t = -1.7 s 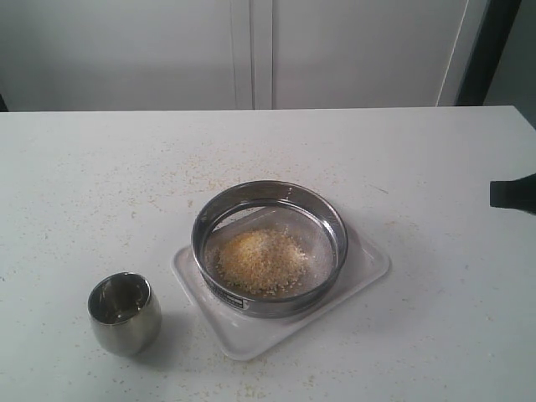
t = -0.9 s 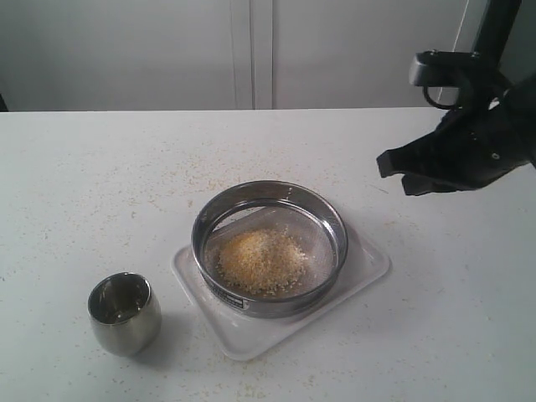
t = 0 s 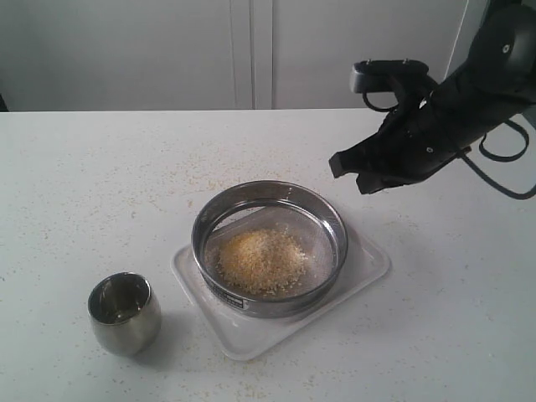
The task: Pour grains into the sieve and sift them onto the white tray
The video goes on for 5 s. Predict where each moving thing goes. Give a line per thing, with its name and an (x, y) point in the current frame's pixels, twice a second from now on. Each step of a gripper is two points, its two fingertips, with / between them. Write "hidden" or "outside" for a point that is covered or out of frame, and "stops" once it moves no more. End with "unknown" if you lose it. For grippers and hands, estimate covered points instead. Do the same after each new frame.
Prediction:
round metal sieve: (270, 249) (270, 249) (270, 249) (270, 249) (270, 249) (272, 245) (274, 240) (275, 224) (273, 226) (271, 237) (270, 235)
robot's right gripper: (363, 189)/(363, 189) (357, 204)/(357, 204) (355, 209)/(359, 208) (333, 214)/(357, 213) (324, 233)/(348, 234) (331, 241)/(338, 241) (334, 242)/(337, 242) (335, 234)/(338, 234) (336, 225)/(339, 225) (336, 227)/(339, 227) (335, 230)/(338, 230)

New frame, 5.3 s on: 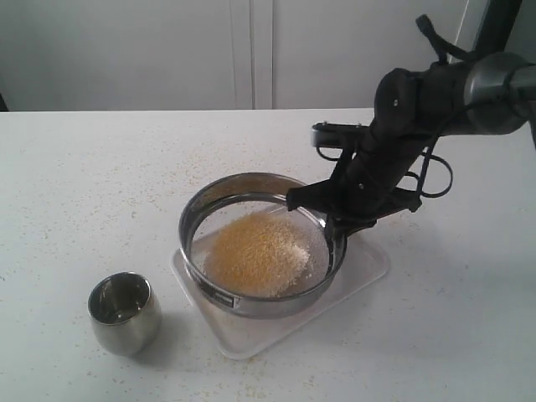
round metal sieve: (263, 245) (278, 234) (279, 232) (280, 229) (274, 234) (269, 238) (263, 243) (289, 236) (274, 255) (280, 242) (277, 246)
robot's right gripper: (329, 236)/(332, 236) (343, 231)/(347, 231) (344, 230)/(347, 230) (341, 229)/(344, 229) (330, 235)/(334, 235) (345, 235)/(348, 236) (331, 238)/(334, 238) (351, 234)/(354, 234) (342, 241)/(346, 241) (340, 239)/(344, 239) (351, 233)/(354, 233)

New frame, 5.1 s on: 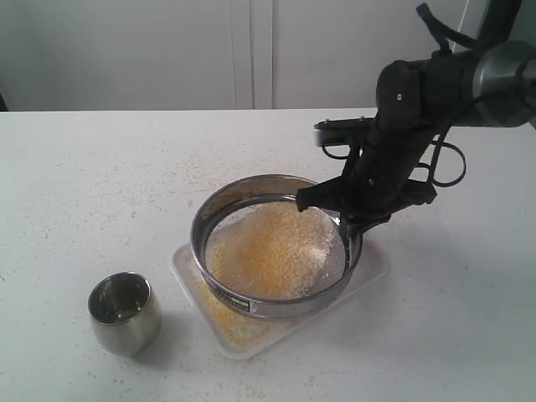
round metal sieve: (276, 247) (289, 232) (290, 230) (291, 227) (289, 226) (280, 230) (295, 225) (296, 216) (282, 223) (277, 233) (281, 240)
robot's right gripper: (347, 233)/(350, 233) (353, 225)/(356, 225) (347, 228)/(350, 228) (359, 222)/(362, 221) (343, 224)/(346, 223) (358, 213)/(362, 213) (345, 224)/(348, 224) (360, 215)/(363, 215) (353, 217)/(357, 217) (346, 223)/(349, 223) (359, 215)/(362, 214)

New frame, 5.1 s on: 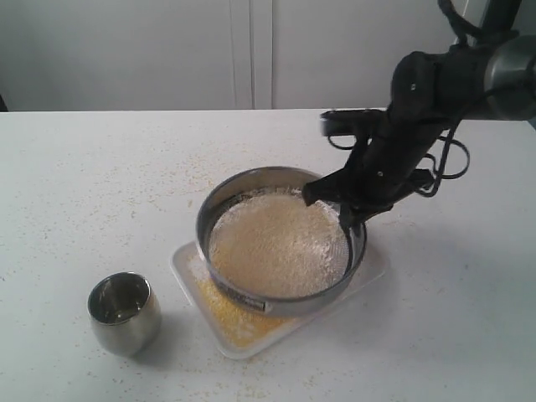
round metal sieve: (281, 241) (274, 245) (286, 225) (282, 238) (278, 240) (275, 242) (274, 242) (273, 244) (282, 233) (287, 226) (285, 230)
robot's right gripper: (343, 223)/(346, 223) (344, 214)/(347, 213) (339, 228)/(342, 228) (347, 229)/(350, 229) (349, 224)/(352, 224) (341, 232)/(344, 232) (346, 227)/(349, 227) (343, 232)/(346, 232) (341, 232)/(344, 232) (343, 229)/(346, 229) (347, 235)/(350, 235)

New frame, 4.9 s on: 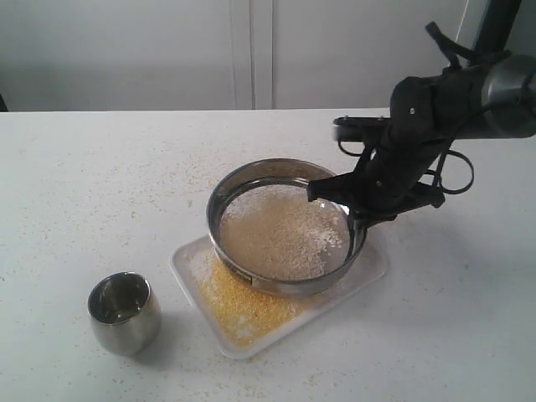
round metal sieve: (286, 227) (284, 238) (292, 232) (292, 235) (291, 236) (296, 237) (320, 220) (368, 198) (420, 176) (437, 174) (435, 184)
robot's right gripper: (348, 227)/(352, 227) (342, 241)/(346, 241) (350, 228)/(354, 228) (352, 233)/(355, 232) (352, 235)/(355, 234) (355, 229)/(358, 229) (377, 219)/(381, 219) (454, 193)/(457, 194) (511, 197)/(514, 198) (497, 221)/(500, 223) (499, 224)/(502, 226)

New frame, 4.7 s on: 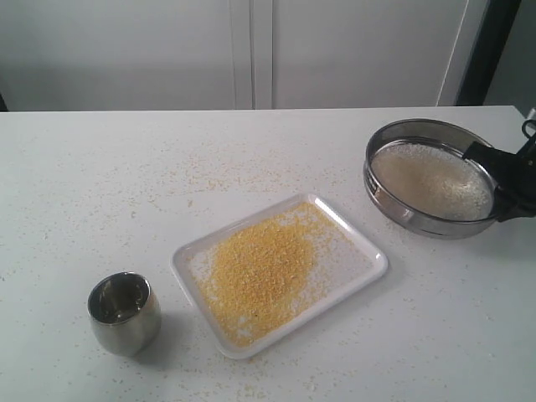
round metal sieve: (434, 178) (436, 187) (435, 197) (433, 203) stops
robot's right gripper: (497, 214)/(500, 216) (498, 226)/(501, 229) (498, 229)/(502, 231) (489, 231)/(503, 239) (489, 203)/(519, 221) (521, 192)/(529, 194) (519, 179)/(520, 179) outside outside outside outside

